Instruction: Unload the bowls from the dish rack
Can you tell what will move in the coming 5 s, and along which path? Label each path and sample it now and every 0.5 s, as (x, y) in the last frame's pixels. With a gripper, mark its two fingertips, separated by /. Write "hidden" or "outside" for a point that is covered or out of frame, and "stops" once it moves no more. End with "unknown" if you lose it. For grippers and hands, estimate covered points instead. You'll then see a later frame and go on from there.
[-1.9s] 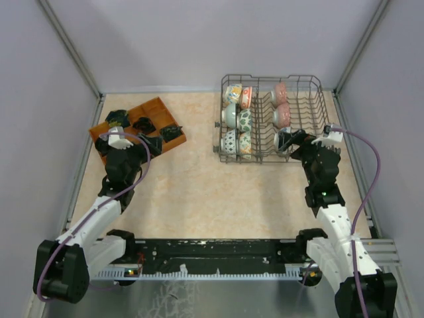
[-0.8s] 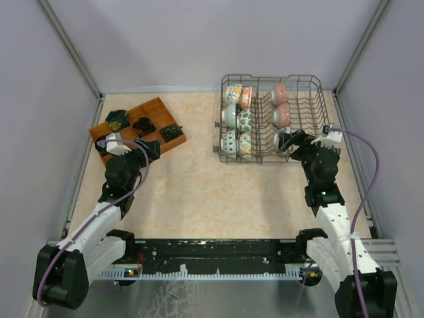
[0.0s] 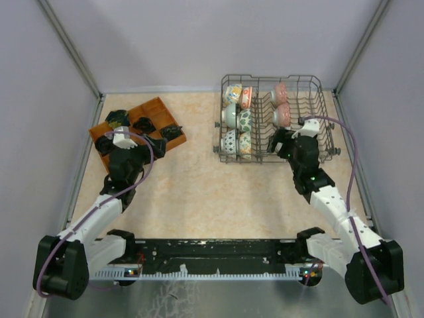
blue and white floral bowl: (283, 140) (283, 140) (283, 140) (283, 140) (283, 140) (283, 140) (282, 138) (280, 127) (227, 136) hidden hidden
robot's left gripper: (150, 145)/(166, 139) (151, 145)/(167, 140) (151, 144)/(167, 139) (151, 144)/(167, 139) (152, 145)/(169, 140) (153, 145)/(169, 140) (153, 145)/(169, 140) (153, 145)/(169, 140) (148, 146)/(165, 140) (134, 151)/(152, 142) (128, 155)/(146, 145)
robot's right gripper: (272, 137)/(293, 141) (287, 132)/(302, 138) (287, 131)/(299, 137) (286, 134)/(293, 138) (284, 135)/(288, 137) (284, 134)/(285, 134) (283, 133)/(283, 133) (282, 123)/(282, 123) (224, 136)/(224, 136) (180, 160)/(180, 159) (179, 160)/(179, 160)

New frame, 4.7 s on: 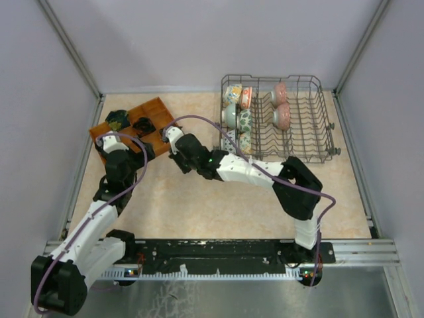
robot's left gripper: (132, 153)/(150, 144) (125, 154)/(143, 143) (124, 154)/(141, 143) (123, 155)/(141, 143) (124, 155)/(142, 144) (127, 155)/(144, 144) (128, 155)/(146, 144) (130, 155)/(147, 144) (132, 155)/(149, 144) (136, 154)/(152, 143) (137, 153)/(153, 143)
robot's right gripper: (178, 161)/(179, 161) (179, 160)/(179, 160) (181, 162)/(183, 159) (179, 167)/(188, 157) (182, 142)/(197, 132) (226, 122)/(243, 118) (215, 127)/(228, 123) (224, 135)/(240, 130) (251, 138)/(270, 137) (277, 144)/(295, 147) (287, 146)/(304, 151)

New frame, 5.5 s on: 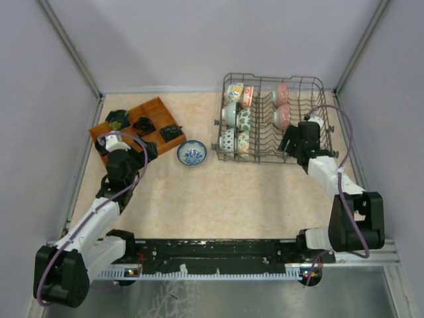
cream bowl with orange flowers: (242, 144) (241, 142) (239, 141) (238, 141) (237, 141) stops
robot's right gripper: (283, 145)/(299, 151) (279, 148)/(295, 153) (273, 150)/(289, 154) (266, 150)/(282, 154) (261, 152)/(277, 155) (258, 153)/(274, 156) (265, 136)/(282, 140) (284, 117)/(297, 124) (288, 116)/(296, 120) (284, 114)/(289, 117) (281, 115)/(283, 116)

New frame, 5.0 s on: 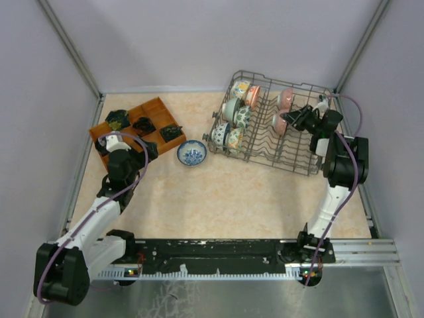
pink bowl with patterned interior: (281, 122) (281, 117) (255, 109) (201, 116) (184, 131) hidden hidden hidden (191, 152) stops
robot's left gripper: (138, 153)/(154, 143) (138, 153)/(154, 143) (138, 153)/(154, 143) (135, 155)/(151, 145) (127, 158)/(144, 146) stops
robot's right gripper: (281, 115)/(283, 116) (282, 112)/(282, 112) (270, 100)/(270, 100) (187, 118)/(188, 117) (178, 152)/(178, 151) (181, 155)/(182, 154) (183, 159)/(183, 159) (182, 159)/(183, 158) (179, 159)/(183, 155) (178, 155)/(188, 144) (276, 93)/(291, 97)

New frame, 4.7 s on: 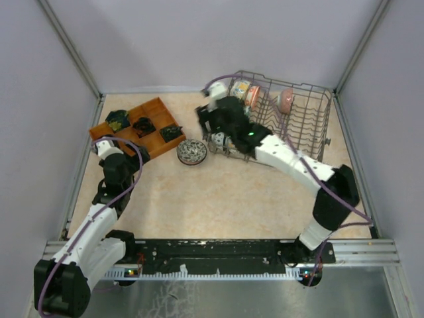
pink bowl with patterned interior: (286, 101) (286, 101) (286, 101) (285, 101) (285, 101) (285, 101) (284, 101) (285, 97) (271, 87) (210, 95) (182, 121)
robot's right gripper: (200, 121)/(215, 113) (292, 91)/(304, 97) (294, 87)/(302, 93) (290, 89)/(297, 94) (288, 92)/(293, 97) (286, 93)/(289, 96) (285, 95)/(285, 96) (283, 95)/(283, 96) (283, 76)/(283, 77) (202, 98)/(203, 97) (174, 132)/(175, 131)

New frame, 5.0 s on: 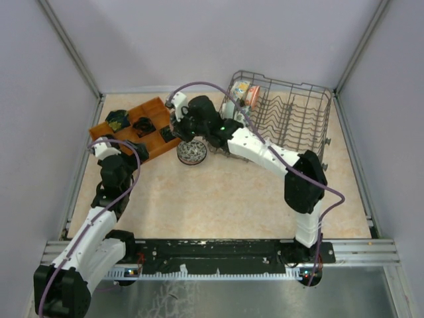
pink bowl with patterned interior: (180, 123) (181, 136) (187, 144) (191, 148) stops
robot's right gripper: (173, 133)/(174, 132) (178, 151)/(179, 151) (180, 154)/(181, 153) (180, 156)/(181, 156) (179, 158)/(182, 155) (178, 154)/(186, 146) (235, 119)/(248, 117) (236, 135)/(246, 134) (233, 138)/(242, 138) (233, 140)/(238, 141) (232, 139)/(233, 139)

